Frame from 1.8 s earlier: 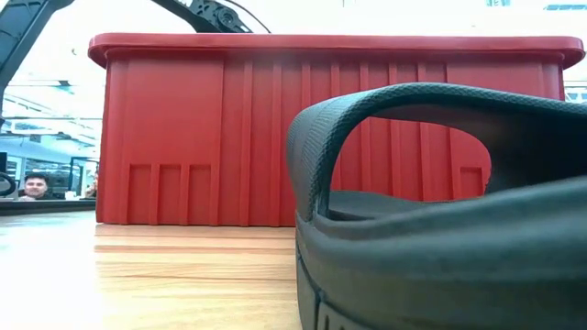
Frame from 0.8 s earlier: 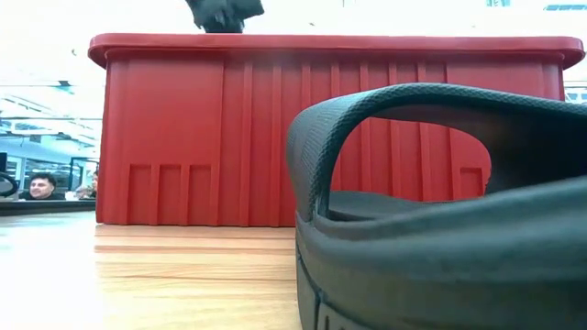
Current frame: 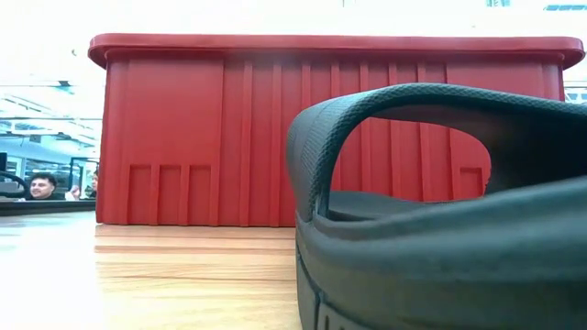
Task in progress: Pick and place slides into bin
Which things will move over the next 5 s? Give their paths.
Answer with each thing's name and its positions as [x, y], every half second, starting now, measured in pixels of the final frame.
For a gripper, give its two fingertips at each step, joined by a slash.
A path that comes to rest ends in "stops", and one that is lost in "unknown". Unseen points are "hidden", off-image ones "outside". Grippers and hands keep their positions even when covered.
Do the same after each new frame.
black slide sandal: [459, 211] [459, 211] [459, 211] [459, 211] [459, 211] [459, 211] [469, 211] [487, 165] [451, 9] hidden [382, 6]
right gripper: outside outside outside [449, 73]/[526, 32] [411, 80]/[457, 43] [408, 102]/[440, 62] [472, 109]/[492, 95] [506, 99]/[521, 87] outside outside outside

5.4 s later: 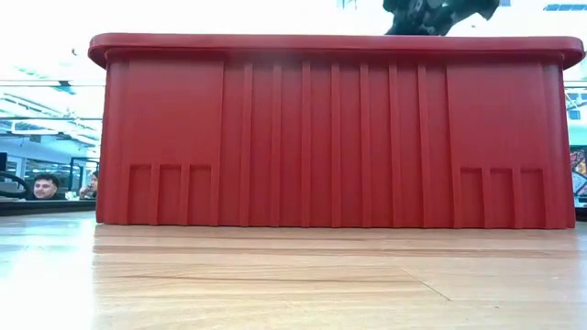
right gripper: [389, 51]/[400, 49] [374, 78]/[385, 77] [358, 107]/[370, 107] [348, 132]/[362, 132] [352, 105]/[372, 104] [356, 77]/[382, 76] [360, 55]/[391, 53] outside outside outside outside

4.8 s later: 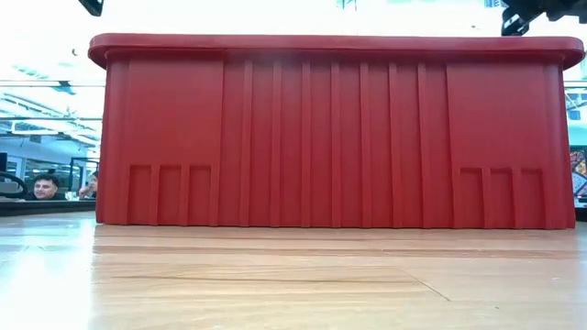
left gripper: outside [117, 1]/[120, 3] [116, 29]/[119, 32] [121, 44]/[125, 49] [125, 52]/[128, 58] [124, 51]/[128, 57] [122, 52]/[125, 57] [119, 53]/[123, 59] outside outside outside
right gripper: outside [479, 2]/[482, 1] [476, 7]/[480, 4] [488, 27]/[493, 24] [495, 39]/[501, 37] outside outside outside outside outside outside

